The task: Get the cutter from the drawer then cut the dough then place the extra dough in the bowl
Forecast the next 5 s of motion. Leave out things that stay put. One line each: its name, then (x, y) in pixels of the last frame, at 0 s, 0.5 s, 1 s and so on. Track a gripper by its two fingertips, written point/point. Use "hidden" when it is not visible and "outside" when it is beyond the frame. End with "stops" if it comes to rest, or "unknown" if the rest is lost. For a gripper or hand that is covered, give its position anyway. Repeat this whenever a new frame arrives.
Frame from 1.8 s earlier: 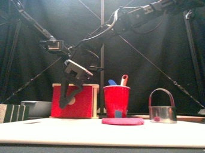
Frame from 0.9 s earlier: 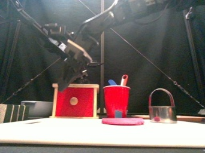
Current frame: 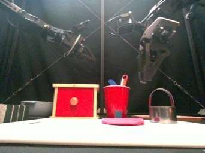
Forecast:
round metal cutter with handle: (162, 109) (162, 109) (158, 104) (151, 98) (134, 91) (124, 97) (125, 103) (123, 103) stops
left gripper: (95, 61)/(94, 61) (93, 46)/(91, 47) (85, 52)/(83, 54) (79, 60)/(77, 61) (78, 69)/(75, 71) (76, 71)/(74, 73) (76, 72)/(74, 74) (75, 73)/(72, 75) (74, 80)/(71, 82) (75, 79)/(72, 81) (80, 73)/(78, 75)
right gripper: (146, 82)/(141, 83) (168, 95)/(158, 97) (160, 93)/(154, 94) (149, 89)/(147, 89) (132, 80)/(131, 81) (122, 85)/(122, 86) (123, 90)/(122, 90) (121, 90)/(120, 91) (119, 92)/(119, 92) (118, 91)/(116, 93) (118, 78)/(115, 80)

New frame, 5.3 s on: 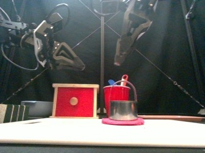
left gripper: (85, 68)/(83, 70) (102, 64)/(99, 70) (116, 66)/(112, 74) (118, 81)/(112, 87) (117, 89)/(110, 94) (117, 94)/(110, 97) (118, 96)/(111, 99) (119, 97)/(111, 100) (119, 93)/(113, 97) (117, 97)/(113, 100) (117, 98)/(113, 101)
right gripper: (119, 65)/(116, 65) (122, 66)/(121, 67) (126, 70)/(128, 74) (128, 84)/(128, 90) (125, 86)/(122, 94) (128, 88)/(125, 95) (130, 89)/(127, 95) (132, 92)/(128, 96) (129, 97)/(126, 98) (128, 98)/(125, 99) (128, 99)/(125, 100)

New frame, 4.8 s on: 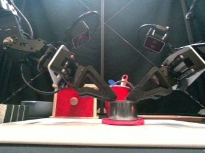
round metal cutter with handle: (123, 104) (123, 105) (123, 106) (124, 107) (124, 108) (124, 108) (124, 108) (124, 108) (124, 108) (124, 108) (125, 106)
left gripper: (117, 97)/(113, 100) (117, 99)/(113, 102) (117, 101)/(113, 103) (118, 102)/(114, 104) (119, 103)/(114, 105) (119, 104)/(114, 106) (119, 104)/(114, 106) (119, 103)/(114, 106) (119, 103)/(114, 106) (119, 103)/(114, 106) (120, 102)/(114, 105)
right gripper: (128, 98)/(126, 99) (127, 99)/(124, 100) (127, 101)/(125, 102) (128, 103)/(125, 103) (128, 104)/(125, 104) (127, 105)/(124, 105) (127, 105)/(124, 105) (127, 105)/(124, 105) (127, 105)/(124, 105) (127, 104)/(124, 104) (127, 103)/(124, 103)

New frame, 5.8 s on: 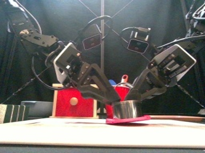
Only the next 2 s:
round metal cutter with handle: (126, 104) (124, 101) (123, 99) (126, 106) (126, 106)
flat pink dough: (128, 119) (125, 116) (123, 115) (125, 122) (125, 122)
left gripper: (120, 100)/(114, 104) (114, 89)/(109, 95) (108, 86)/(105, 92) (106, 108)/(104, 111) (108, 116)/(105, 118)
right gripper: (128, 101)/(125, 100) (130, 104)/(127, 100) (132, 104)/(126, 98) (127, 88)/(118, 93) (129, 89)/(117, 93)

